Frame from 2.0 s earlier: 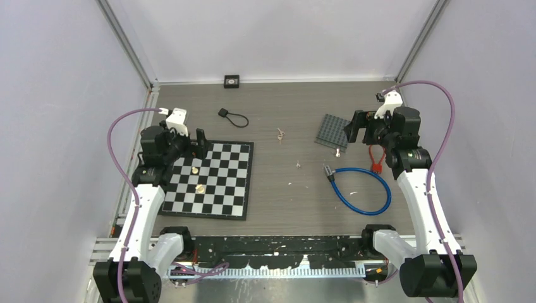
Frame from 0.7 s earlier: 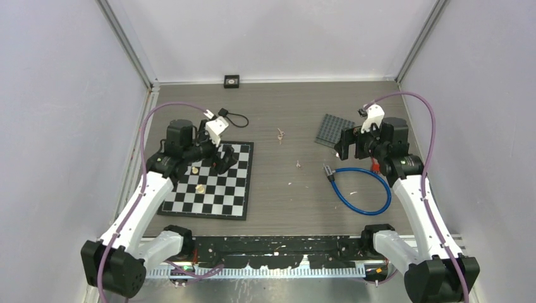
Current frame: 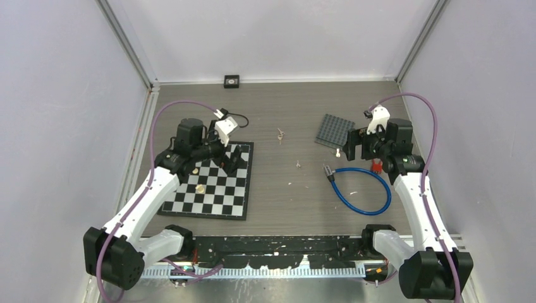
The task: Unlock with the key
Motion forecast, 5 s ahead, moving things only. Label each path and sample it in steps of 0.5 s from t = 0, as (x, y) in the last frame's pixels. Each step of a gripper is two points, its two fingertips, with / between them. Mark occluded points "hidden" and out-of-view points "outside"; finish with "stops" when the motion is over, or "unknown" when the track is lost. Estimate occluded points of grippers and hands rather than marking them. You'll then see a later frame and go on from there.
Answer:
blue cable lock: (358, 190) (358, 190) (358, 190) (358, 190) (353, 193) (343, 197) (342, 198) (339, 195) (323, 182) stops
robot's left gripper: (230, 144)/(245, 161) (229, 139)/(245, 157) (233, 147)/(248, 164) (234, 149)/(248, 167) (234, 149)/(248, 167) (233, 149)/(247, 167) (227, 146)/(244, 161) (234, 139)/(250, 153) (243, 128)/(259, 140) (268, 123)/(281, 131) (281, 132)/(289, 137)
robot's right gripper: (344, 148)/(367, 143) (341, 153)/(363, 145) (328, 186)/(342, 172) (331, 192)/(340, 183) (325, 193)/(328, 189) (314, 203)/(315, 200) (309, 207)/(311, 196) (315, 206)/(319, 192) (308, 203)/(308, 199) (309, 197)/(315, 181) (319, 190)/(327, 177)

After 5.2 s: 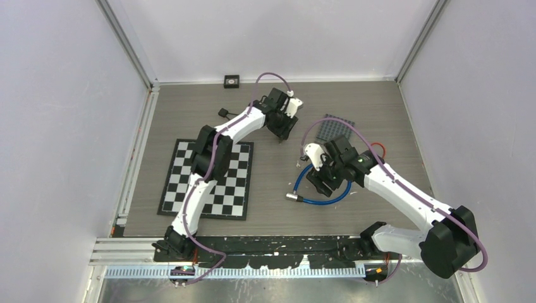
small silver keys: (281, 134) (282, 133) (283, 133) (283, 132) (283, 132) (283, 132) (283, 136) (282, 143) (276, 150) stops
robot's left gripper: (281, 133)/(287, 138) (283, 134)/(285, 135) (282, 137)/(283, 137) (279, 123)/(287, 131) (279, 121)/(286, 135) (281, 130)/(283, 136) (284, 134)/(284, 135) (282, 141)/(282, 141) (276, 145)/(276, 145) stops
robot's right gripper: (319, 191)/(327, 178) (319, 192)/(327, 179) (319, 192)/(327, 180) (320, 192)/(327, 179) (321, 191)/(329, 179) (322, 191)/(329, 179) (322, 191)/(329, 179) (320, 185)/(328, 174) (298, 161)/(305, 151) (279, 167)/(284, 157) (280, 156)/(286, 147)

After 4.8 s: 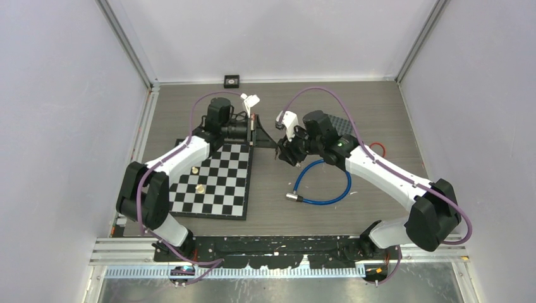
small silver keys: (276, 151) (276, 149) (275, 140) hidden hidden hidden hidden hidden (282, 148) (293, 153) (297, 160)
robot's left gripper: (277, 145)/(277, 145) (277, 146)/(277, 146) (273, 135)/(274, 135) (270, 143)/(271, 143) (269, 143)/(270, 142) (270, 142)/(270, 142) (270, 142)/(270, 142) (269, 143)/(270, 142) (267, 133)/(276, 137) (276, 146)/(278, 161) (278, 149)/(277, 167)
robot's right gripper: (280, 157)/(286, 148) (280, 156)/(286, 148) (280, 155)/(286, 144) (275, 153)/(282, 145) (273, 152)/(280, 144) (270, 153)/(275, 147) (271, 152)/(273, 149) (274, 149)/(274, 149) (284, 152)/(284, 152) (302, 149)/(302, 149) (301, 164)/(301, 164)

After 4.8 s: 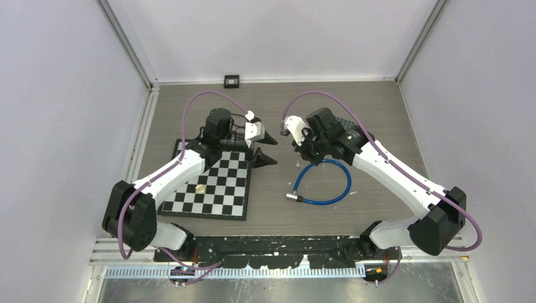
small silver keys: (299, 156) (292, 168) (289, 174) (290, 173) (291, 172) (292, 171) (293, 171) (291, 169) (286, 171) stops
robot's left gripper: (277, 144)/(278, 162) (286, 160)/(282, 179) (289, 171)/(285, 184) (284, 170)/(281, 184) (284, 154)/(284, 173) (292, 162)/(290, 177) (286, 174)/(283, 185) (282, 158)/(281, 173) (282, 156)/(281, 170) (286, 159)/(286, 166) (286, 161)/(286, 166)
robot's right gripper: (304, 157)/(304, 157) (295, 171)/(295, 171) (294, 172)/(294, 172) (295, 169)/(295, 169) (298, 165)/(298, 165) (296, 169)/(296, 169) (297, 168)/(297, 168) (295, 168)/(295, 168) (290, 167)/(290, 167) stops

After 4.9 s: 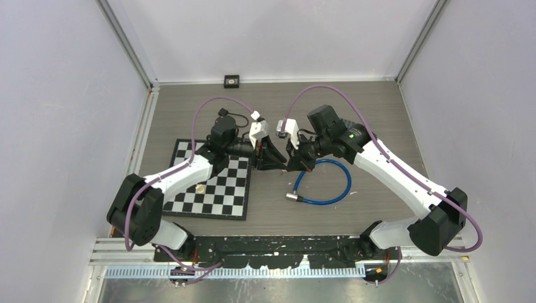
robot's left gripper: (286, 161)/(286, 166) (286, 165)/(286, 167) (286, 167)/(286, 168) (286, 165)/(286, 165) (284, 167)/(284, 167) (277, 164)/(277, 165) (276, 171)/(276, 171) (277, 172)/(277, 172) (277, 169)/(277, 170) (279, 166)/(279, 167) (278, 164)/(278, 168)
robot's right gripper: (287, 169)/(287, 168) (287, 168)/(287, 168) (288, 168)/(288, 168) (290, 170)/(291, 165) (290, 171)/(292, 165) (298, 171)/(301, 163) (285, 176)/(288, 167) (281, 176)/(282, 173) (280, 172)/(281, 172) (280, 169)/(280, 169) (281, 167)/(281, 167)

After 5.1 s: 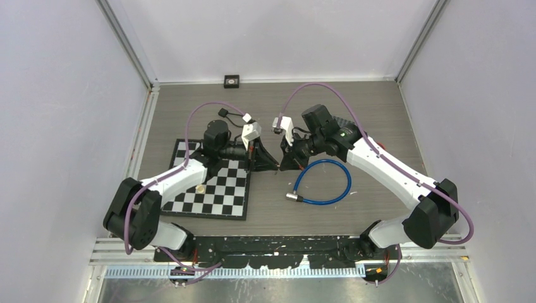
small silver keys: (277, 169) (276, 170) (268, 168) (258, 175) (253, 181) (253, 182) (257, 175) (260, 180) (260, 179) (259, 186) (261, 193)
blue cable lock: (322, 182) (322, 182) (322, 182) (322, 182) (322, 182) (321, 180) (309, 179) (300, 181) (294, 183) (290, 183) (295, 184)
robot's left gripper: (279, 165)/(279, 167) (279, 166)/(278, 167) (270, 165)/(270, 165) (258, 174)/(258, 174) (252, 180)/(252, 181) (252, 181)/(252, 181) (257, 174)/(257, 175) (260, 178)/(259, 179) (260, 178)/(260, 179) (259, 185)/(259, 186) (262, 193)/(262, 193)
robot's right gripper: (281, 167)/(281, 167) (281, 168)/(281, 168) (288, 172)/(295, 157) (301, 198)/(307, 181) (298, 208)/(301, 192) (298, 199)/(299, 193) (299, 188)/(298, 182) (303, 196)/(302, 189) (292, 196)/(290, 191) (284, 198)/(283, 193) (290, 203)/(288, 198)

